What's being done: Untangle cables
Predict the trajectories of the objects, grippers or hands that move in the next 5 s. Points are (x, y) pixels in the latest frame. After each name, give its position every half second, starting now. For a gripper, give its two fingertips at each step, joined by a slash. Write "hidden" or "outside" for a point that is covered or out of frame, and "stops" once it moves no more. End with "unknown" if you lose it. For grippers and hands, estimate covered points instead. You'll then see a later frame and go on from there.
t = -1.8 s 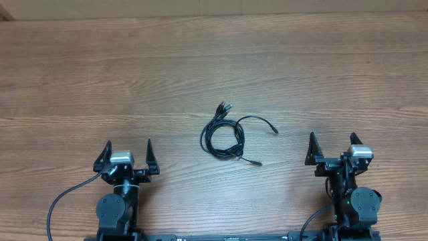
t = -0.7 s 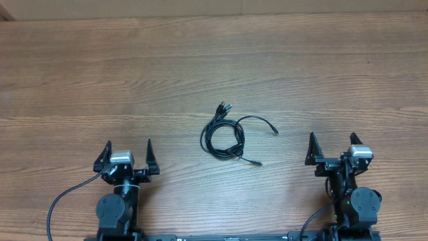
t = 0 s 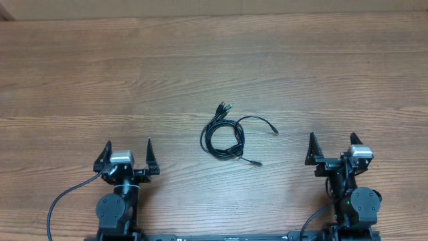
robot's left gripper: (111, 142)/(148, 140) (111, 142)/(148, 140) (111, 142)/(148, 140) (111, 142)/(148, 140) (110, 141)/(148, 139) (114, 130)/(156, 138) (64, 157)/(121, 160) (88, 114)/(140, 123) (146, 129)/(184, 166) (150, 142)/(185, 172) (123, 136)/(164, 146)
robot's right gripper: (314, 135)/(352, 134) (314, 135)/(352, 134) (314, 135)/(352, 134) (314, 135)/(352, 134) (314, 135)/(352, 134) (312, 134)/(349, 131) (306, 148)/(348, 125) (320, 176)/(364, 149) (306, 193)/(342, 163) (296, 207)/(327, 172) (304, 193)/(337, 166)

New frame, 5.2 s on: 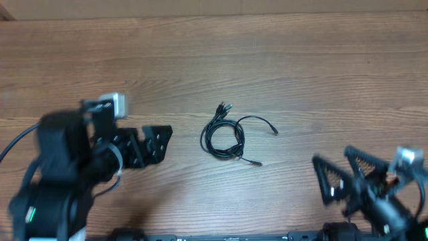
black cable: (228, 135) (228, 135) (228, 135) (228, 135) (228, 135) (229, 137) (232, 125) (238, 102) (245, 71) (231, 58) (216, 55)
black cable: (224, 138) (224, 138) (224, 138) (224, 138) (224, 138) (226, 139) (229, 128) (235, 106) (242, 76) (229, 62) (213, 59)
robot's left gripper: (138, 132)/(171, 130) (180, 130)/(207, 129) (192, 119)/(221, 129) (198, 115)/(223, 125) (207, 117)/(227, 127) (215, 124)/(225, 130) (216, 129)/(217, 129) (226, 84)/(226, 84) (227, 59)/(227, 59) (207, 50)/(208, 50) (187, 52)/(187, 52)
robot's right gripper: (313, 158)/(345, 147) (319, 129)/(356, 122) (298, 163)/(328, 131) (295, 180)/(322, 139) (294, 184)/(319, 141) (293, 189)/(317, 142) (298, 173)/(328, 134) (306, 148)/(342, 131) (287, 119)/(314, 116) (230, 124)/(250, 102) (220, 105)/(244, 87)

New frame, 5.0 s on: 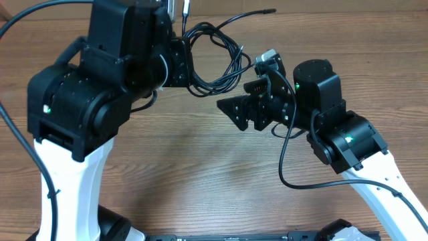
black cable: (216, 55) (214, 52) (220, 48) (238, 46) (260, 49) (232, 75) (208, 96) (214, 89) (212, 92) (214, 91) (216, 89)
black cable: (213, 59) (212, 55) (218, 50) (236, 48) (259, 51) (230, 77) (206, 99) (212, 92) (210, 94) (211, 94) (214, 91)
robot's left gripper: (187, 52)/(187, 52) (184, 54)/(185, 54) (180, 51)/(180, 51) (161, 46)/(161, 46) (125, 47)/(153, 51) (183, 46)/(209, 65) (191, 49)/(216, 70) (199, 64)/(219, 92) (207, 71)/(207, 72) (197, 59)/(197, 59) (179, 46)/(212, 79)
robot's right gripper: (220, 105)/(244, 87) (213, 73)/(231, 58) (227, 68)/(227, 68) (267, 61)/(267, 61) (271, 66)/(271, 66) (241, 107)/(241, 107) (229, 104)/(229, 104) (231, 92)/(231, 92) (226, 97)/(226, 97) (236, 105)/(236, 105) (232, 94)/(232, 94)

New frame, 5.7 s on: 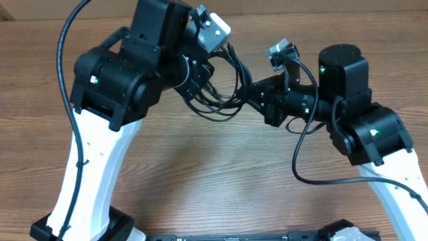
black cable: (220, 86) (209, 75) (198, 64) (209, 50) (225, 35) (225, 55) (231, 62) (226, 56) (221, 51) (221, 48) (229, 48)
black cable: (217, 88) (207, 74) (197, 60) (207, 46) (222, 33) (217, 48) (221, 59) (217, 54) (214, 49) (215, 46) (221, 46)
robot's left gripper: (199, 61)/(200, 61) (172, 56)/(172, 56) (163, 51)/(163, 51) (161, 26)/(161, 26) (195, 29)/(195, 29) (197, 51)/(198, 51) (201, 57)/(201, 57) (184, 44)/(184, 44) (176, 36)/(177, 36) (205, 30)/(205, 30) (206, 31)/(207, 31)
robot's right gripper: (241, 93)/(241, 93) (271, 76)/(274, 74) (259, 80)/(273, 72) (242, 82)/(249, 71) (229, 77)/(237, 63) (235, 58)/(237, 56) (228, 65)/(243, 46) (222, 80)/(230, 57) (219, 77)/(229, 55) (218, 76)/(225, 58) (223, 60)/(223, 60)

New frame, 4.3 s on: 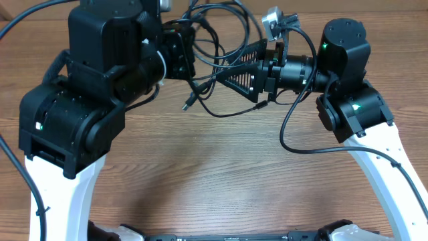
black cable: (218, 48) (226, 48) (214, 40) (203, 40) (240, 71) (261, 81) (278, 86) (295, 94) (293, 99) (290, 102) (285, 102)
black cable: (212, 46) (219, 46) (202, 40) (186, 39) (191, 78) (216, 102) (222, 105) (228, 108) stops
robot's left gripper: (195, 32)/(195, 32) (209, 32)/(209, 32) (176, 22)/(177, 22) (146, 30)/(146, 30) (127, 30)/(127, 30) (121, 35)/(132, 33) (157, 37)/(170, 36) (238, 50)/(254, 59) (270, 69)/(280, 88) (298, 88)/(303, 112) (302, 78)/(311, 97)
robot's right gripper: (217, 78)/(226, 57) (220, 64)/(223, 56) (240, 57)/(240, 57) (268, 47)/(268, 47) (311, 38)/(311, 38) (340, 32)/(340, 32) outside outside outside outside outside

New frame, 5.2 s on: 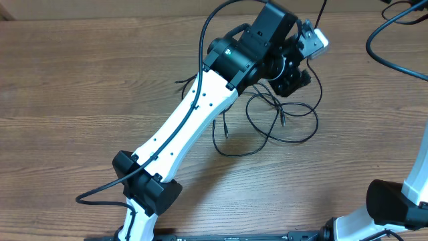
black cable: (284, 102) (280, 96) (276, 87) (290, 88) (298, 93) (298, 93) (298, 93) (298, 94) (296, 91) (293, 80) (294, 68)
robot's left gripper: (296, 62)/(309, 80) (306, 48)/(310, 52) (260, 41)/(265, 44) (218, 28)/(236, 38) (226, 40)/(243, 51) (225, 53)/(243, 65) (237, 66)/(259, 86) (237, 67)/(259, 86) (236, 68)/(259, 88) (232, 74)/(255, 93) (226, 77)/(250, 95)
robot's right gripper: outside outside outside outside (335, 36)/(371, 36) (283, 73)/(307, 68) (259, 95)/(276, 88) (250, 94)/(261, 89) (254, 86)/(254, 86) outside outside

